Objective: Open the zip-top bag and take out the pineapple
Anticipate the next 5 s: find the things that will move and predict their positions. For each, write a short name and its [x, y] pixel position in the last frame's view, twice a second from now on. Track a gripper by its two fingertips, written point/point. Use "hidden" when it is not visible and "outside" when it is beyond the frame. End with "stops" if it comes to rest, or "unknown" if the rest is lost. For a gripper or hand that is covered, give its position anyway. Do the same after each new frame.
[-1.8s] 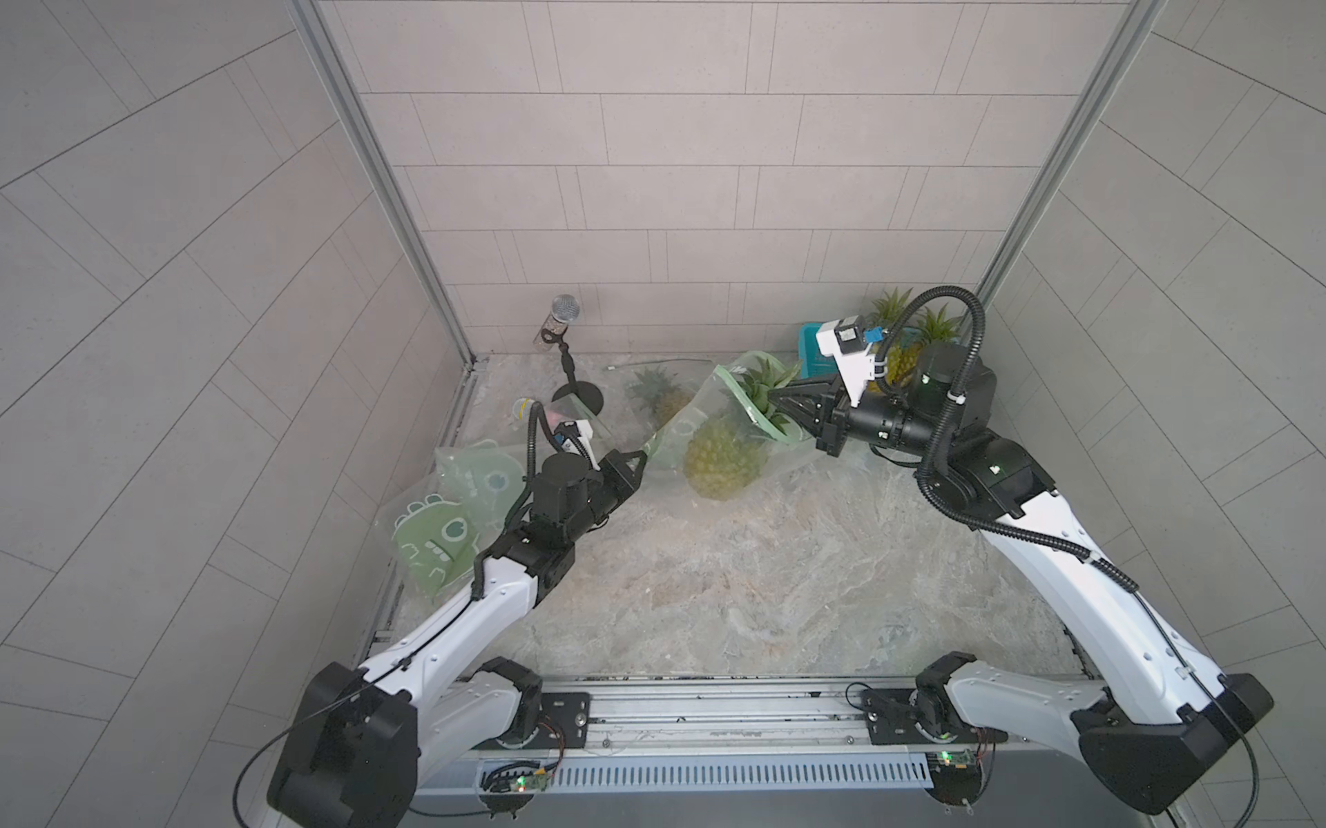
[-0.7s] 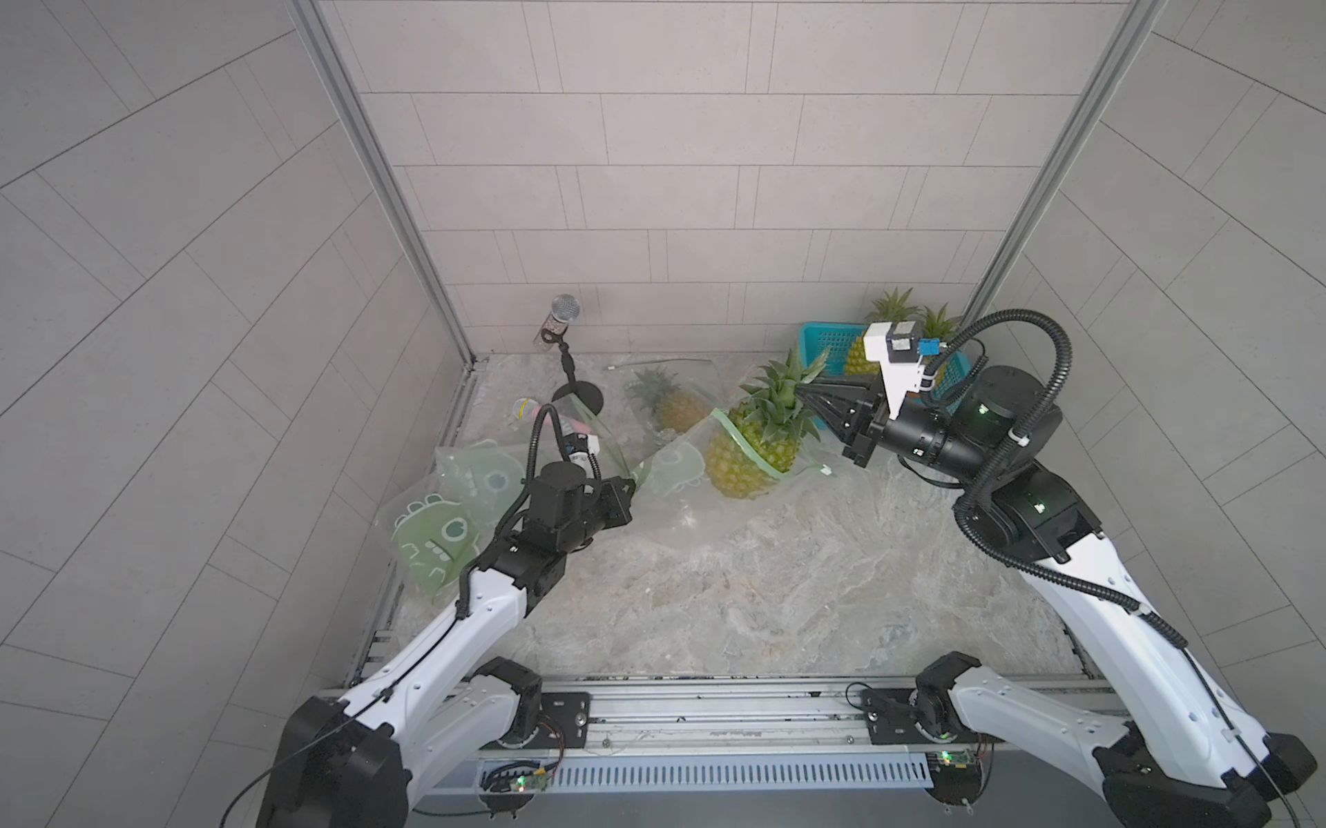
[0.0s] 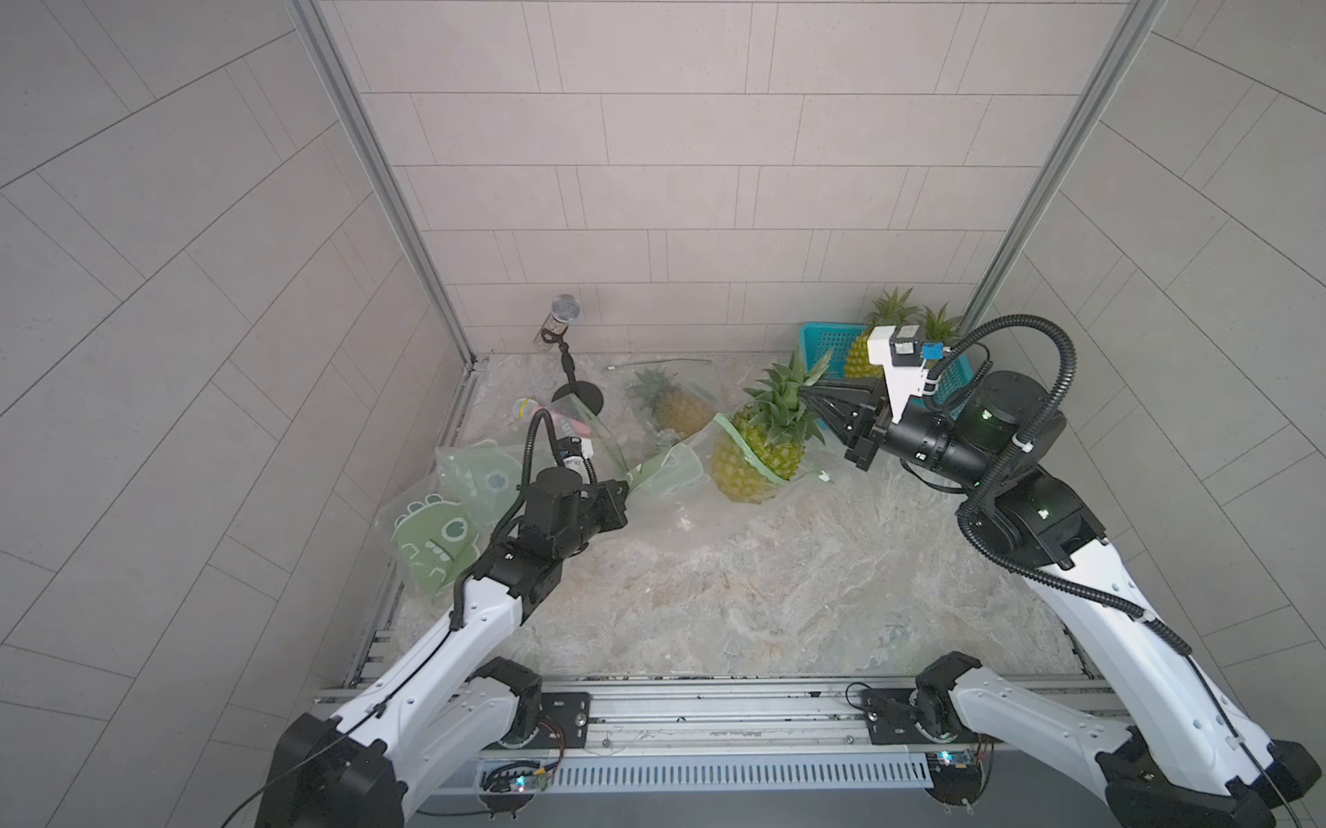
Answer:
yellow pineapple: [769, 433] [771, 431] [771, 435] [769, 435] [767, 430] [765, 426] [766, 422] [772, 421] [772, 416] [764, 404] [756, 395]
clear zip-top bag: [713, 466] [702, 470] [700, 472] [698, 470] [685, 467] [672, 465] [666, 463] [665, 461] [674, 458] [691, 454] [696, 452]
left gripper: [628, 482]/[628, 486] [617, 493]/[620, 497] [613, 491]/[615, 495] [607, 482]/[609, 486] [598, 478]/[600, 482] [590, 474]/[592, 478] [585, 472]/[587, 476] [583, 472]/[585, 476] [591, 475]/[593, 479] [606, 479]/[608, 483] [614, 482]/[616, 486]
right gripper: [800, 387]/[800, 395] [808, 387]/[808, 395] [810, 389]/[810, 397] [804, 387]/[804, 395] [810, 391]/[809, 399] [816, 394]/[814, 402] [822, 395]/[820, 404] [830, 395]/[828, 404] [825, 384]/[823, 392] [806, 362]/[804, 371] [790, 348]/[788, 356]

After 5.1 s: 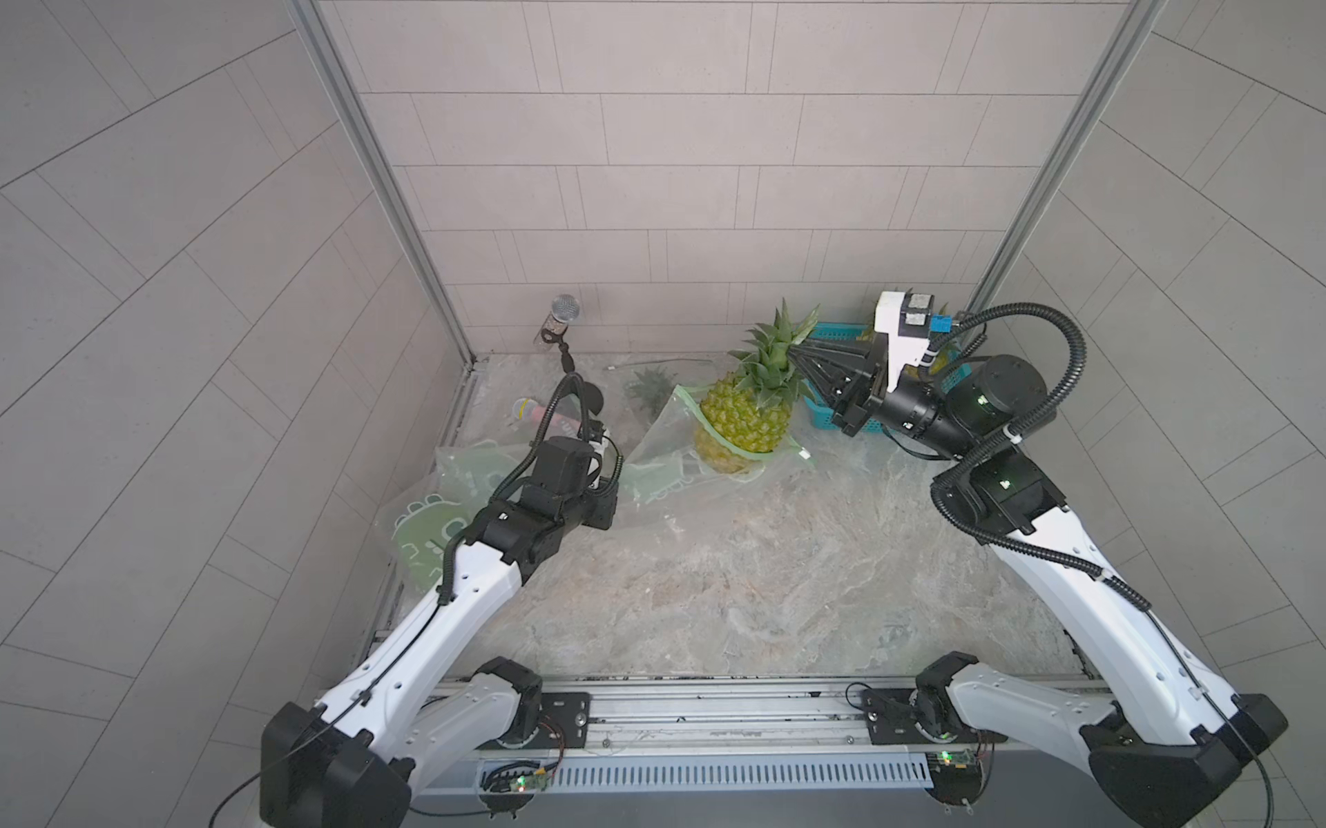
yellow pineapple: [754, 393] [750, 391] [781, 391] [827, 394] [858, 398] [880, 390] [892, 375] [910, 363] [905, 369] stops
clear zip-top bag: [696, 451] [694, 449] [682, 449] [672, 538] [674, 537] [681, 544] stops
right gripper: [787, 346]/[785, 354] [787, 344]/[785, 352] [841, 356]/[839, 364] [872, 354]/[870, 363] [883, 357]/[881, 365] [901, 347]/[899, 355] [914, 336]/[912, 344] [927, 333]/[925, 342] [917, 343]/[915, 352] [913, 357]/[911, 365] [910, 365]/[907, 374]

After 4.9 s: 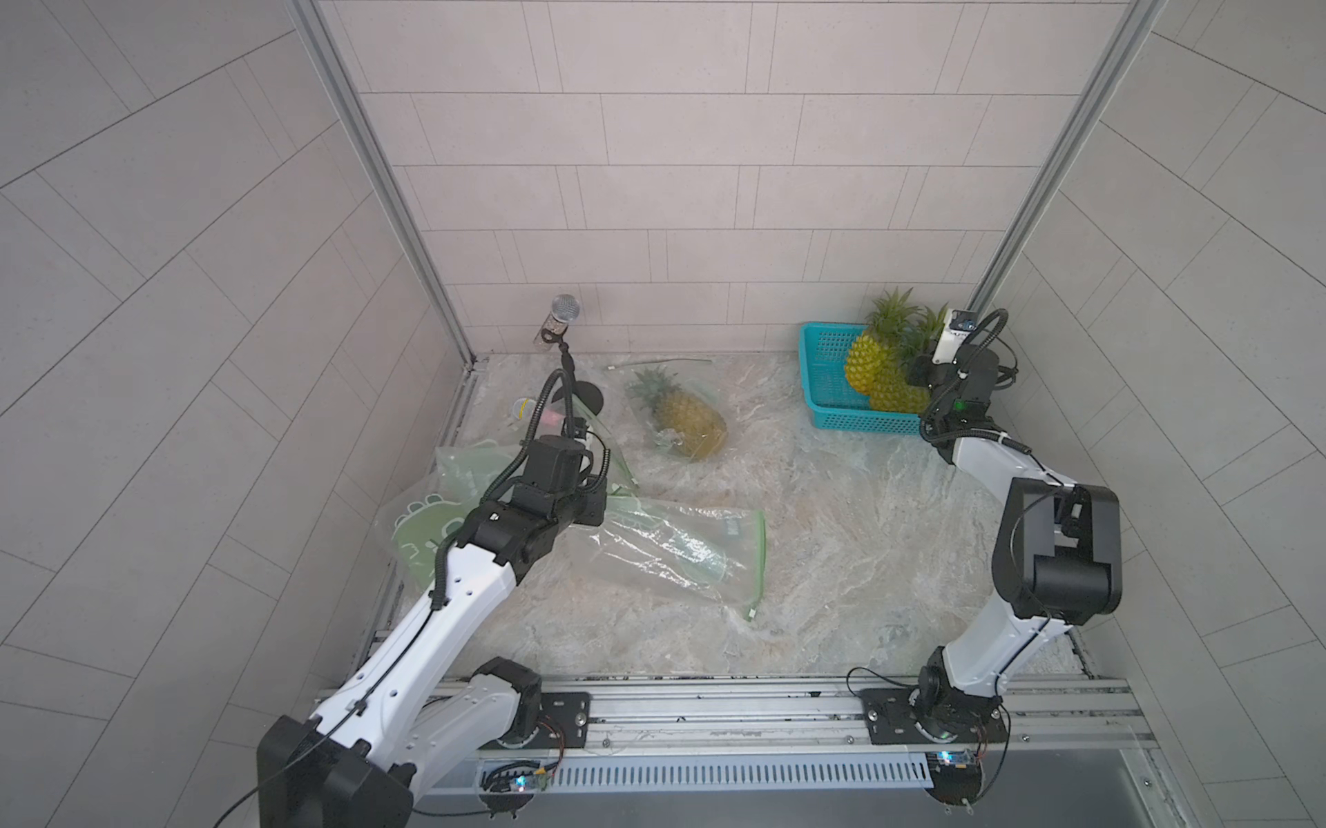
clear zip-top bag: [680, 551] [680, 551] [686, 551] [717, 547] [782, 535] [868, 515] [897, 515] [889, 510] stops
left gripper: [603, 484]/[605, 489] [603, 484]/[605, 489] [609, 484]/[611, 488] [638, 481]/[640, 485] [702, 472]/[704, 476] [785, 455]/[787, 460] [827, 449]/[831, 455] [738, 433]/[740, 445] [649, 416]/[649, 435] [598, 442]/[600, 459] [596, 447]/[598, 464]
right gripper: [910, 364]/[908, 373] [910, 368]/[906, 385] [924, 364]/[917, 388] [929, 369]/[925, 397] [910, 385]/[914, 420] [897, 389]/[905, 431] [905, 400]/[912, 441] [840, 396]/[854, 431] [775, 393]/[796, 420] [706, 385]/[725, 400] [693, 390]/[707, 402]

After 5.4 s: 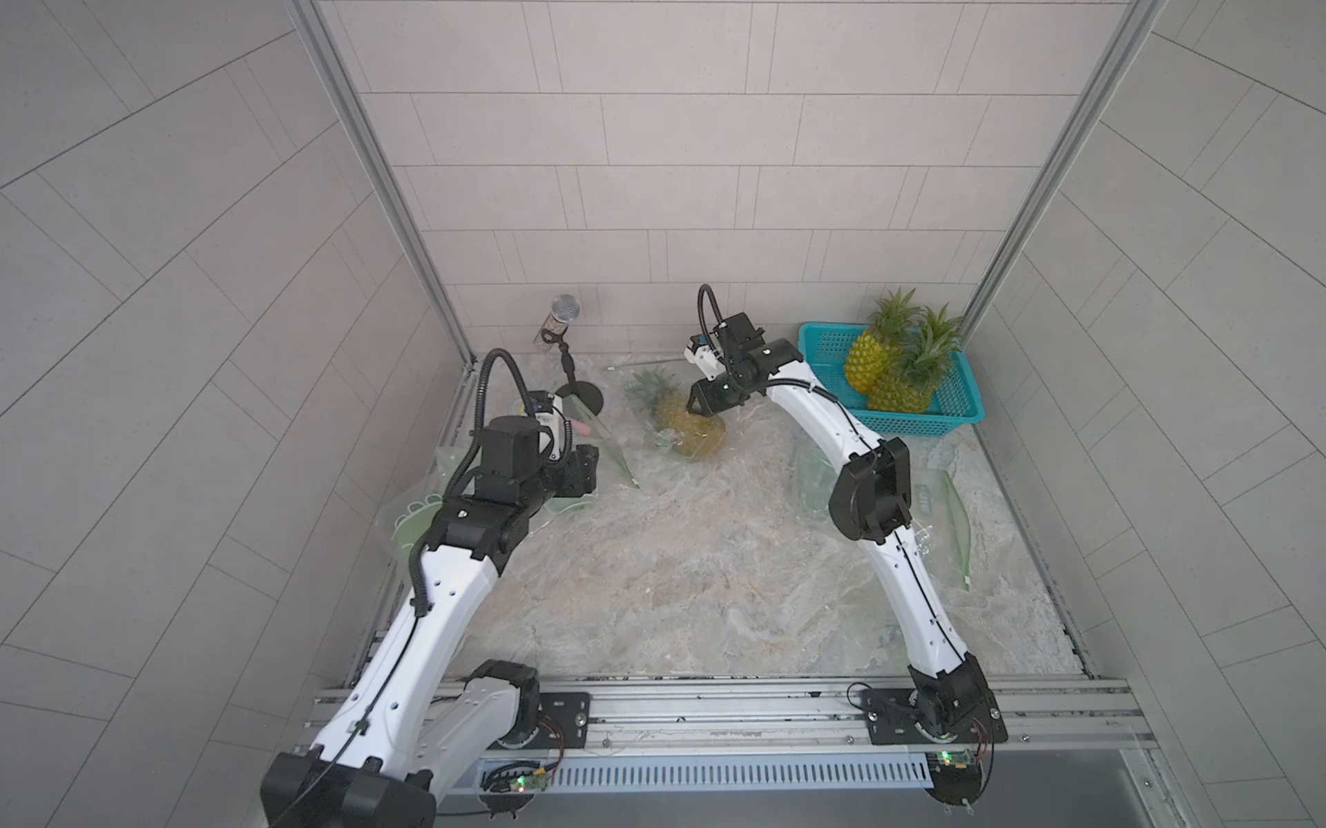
golden-brown pineapple: [680, 416] [682, 426] [721, 424] [729, 435] [723, 441] [716, 447] [698, 460] [688, 498] [689, 503] stops
clear zip-top bag: [669, 408] [673, 410] [721, 412] [738, 422] [724, 428] [710, 434] [684, 449] [676, 490] [677, 495] [679, 498] [688, 496]
zip-top bag with green print: [533, 460] [533, 460] [533, 460] [533, 460] [533, 460] [533, 460] [530, 464] [510, 498] [511, 508] stops
left gripper: [595, 447]/[597, 464] [593, 445]/[595, 462] [603, 443]/[605, 457] [628, 428]/[634, 439] [646, 444]/[651, 455] [665, 460]/[668, 471] [675, 486]/[677, 497] [686, 530]/[690, 539] [682, 523]/[686, 531] [618, 473]/[623, 484] [595, 449]/[602, 458]
right gripper: [688, 404]/[698, 412] [717, 424]/[721, 428] [736, 453]/[740, 457] [738, 466]/[742, 470] [740, 453]/[748, 461] [742, 441]/[754, 452] [752, 422]/[767, 439] [722, 455]/[736, 465] [687, 473]/[701, 481] [686, 475]/[694, 481] [707, 470]/[711, 474]

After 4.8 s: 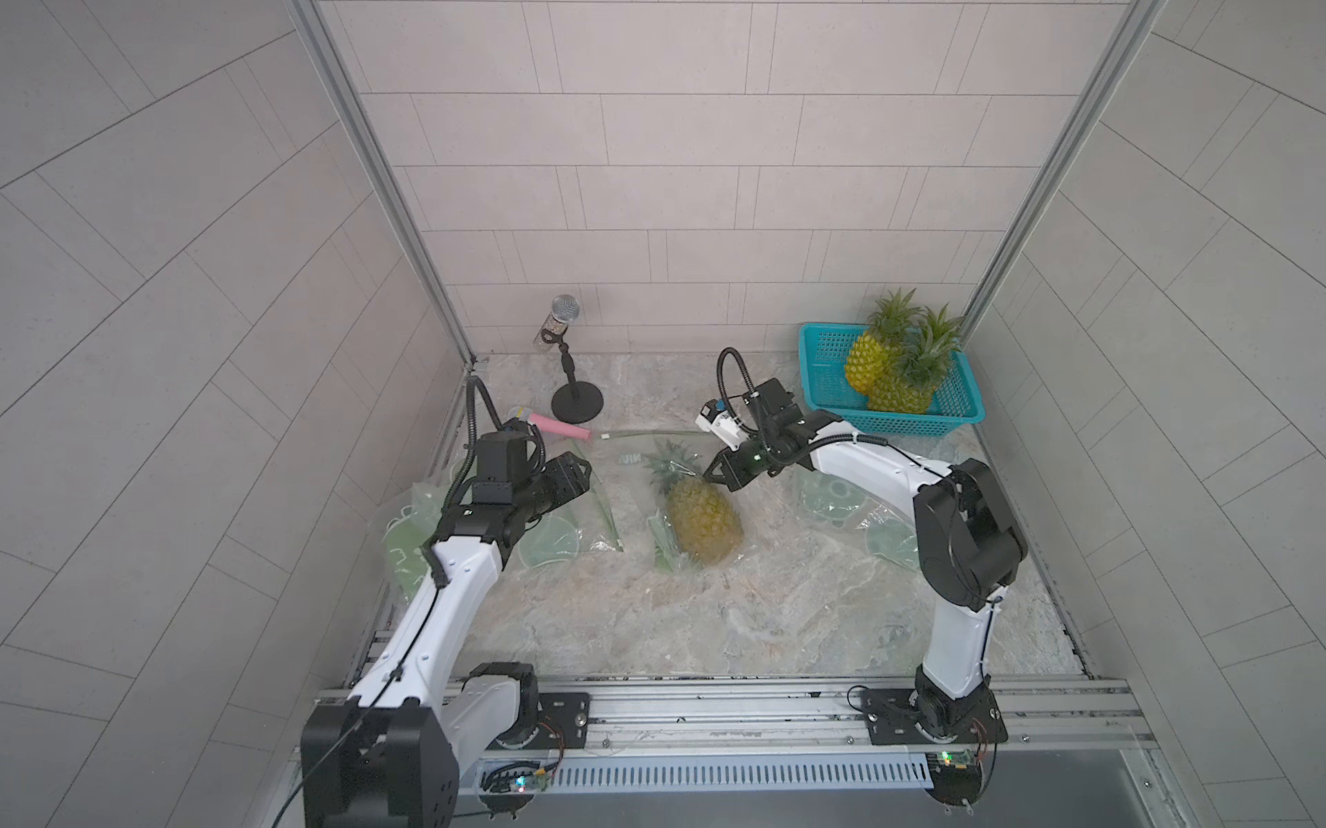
golden-brown pineapple: [696, 509] [698, 507] [696, 506] [694, 505] [704, 505] [717, 479] [732, 479] stops
clear zip-top bag: [684, 499] [694, 493] [694, 493] [694, 493] [704, 489] [713, 464] [741, 466] stops
left gripper: [584, 460]/[590, 470] [611, 433]/[620, 441] [626, 427]/[633, 436] [640, 422]/[646, 431] [657, 406]/[659, 410] [721, 380]/[723, 384] [737, 396]/[737, 400] [733, 407]/[733, 411] [731, 410]/[731, 414] [729, 408]/[729, 412] [705, 407]/[709, 418]
right gripper: [704, 474]/[709, 478] [711, 464]/[715, 468] [710, 464]/[714, 468] [709, 464]/[713, 468] [723, 441]/[742, 457] [773, 408]/[793, 433] [793, 397]/[784, 422] [784, 412]/[771, 435] [800, 410]/[783, 435] [777, 439]/[769, 460] [767, 443]/[761, 458]

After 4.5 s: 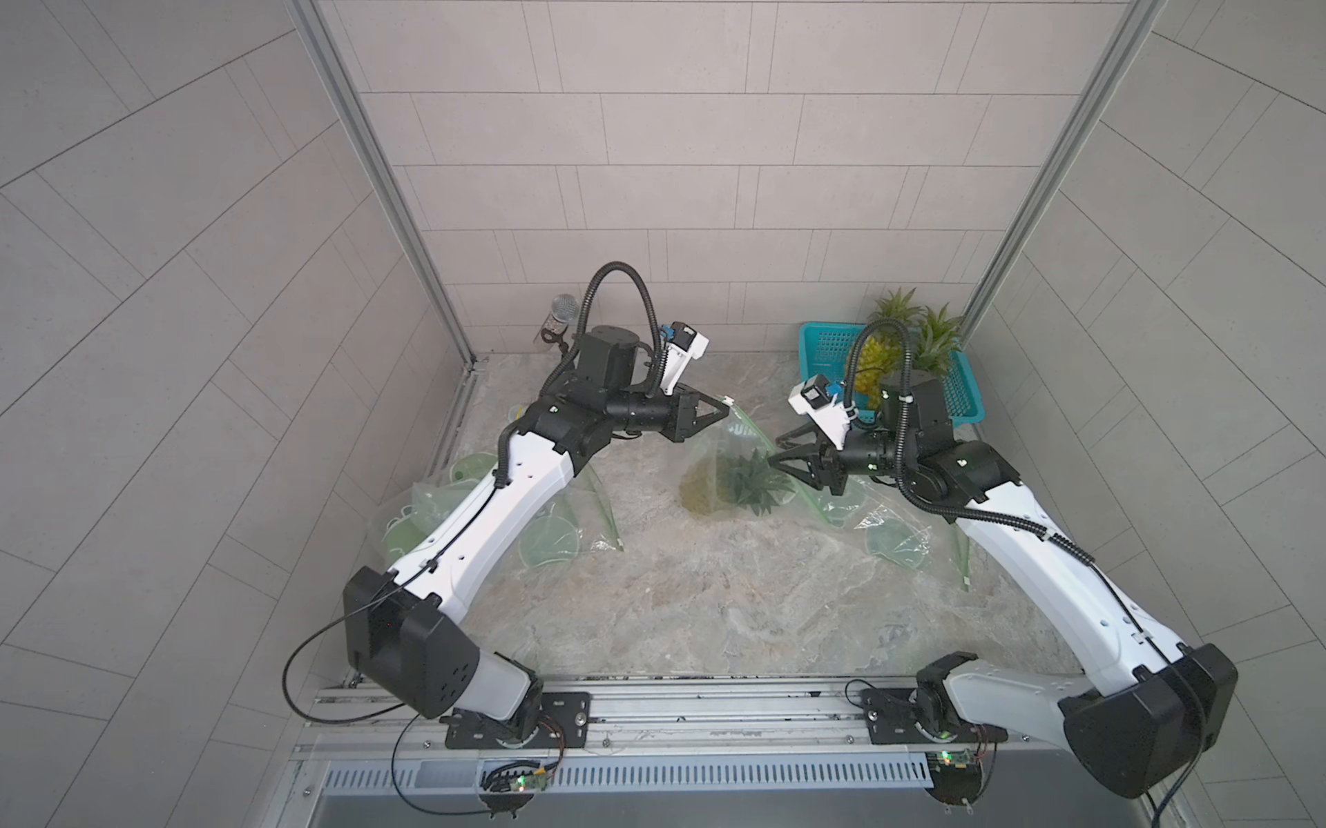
clear zip-top bag: [744, 472] [744, 474] [744, 476] [743, 478] [742, 477] [740, 474] [736, 474] [734, 474] [728, 474] [722, 473] [715, 473]
left gripper: [729, 408]/[729, 412] [705, 407]/[709, 418] [680, 406]/[688, 424] [663, 407]/[672, 427] [668, 413]/[675, 425] [673, 419]/[674, 424] [675, 424]/[675, 428] [675, 424]/[675, 428] [675, 426]/[675, 430] [663, 421]/[664, 425] [648, 414]/[649, 418]
right gripper: [777, 439]/[769, 460] [767, 443]/[761, 458] [756, 448]/[754, 457] [747, 451]/[747, 455] [744, 450]/[744, 454] [740, 443]/[739, 455] [702, 414]/[698, 436] [679, 416]/[678, 427] [675, 421]/[675, 428] [703, 427]/[703, 432] [736, 432]/[736, 437]

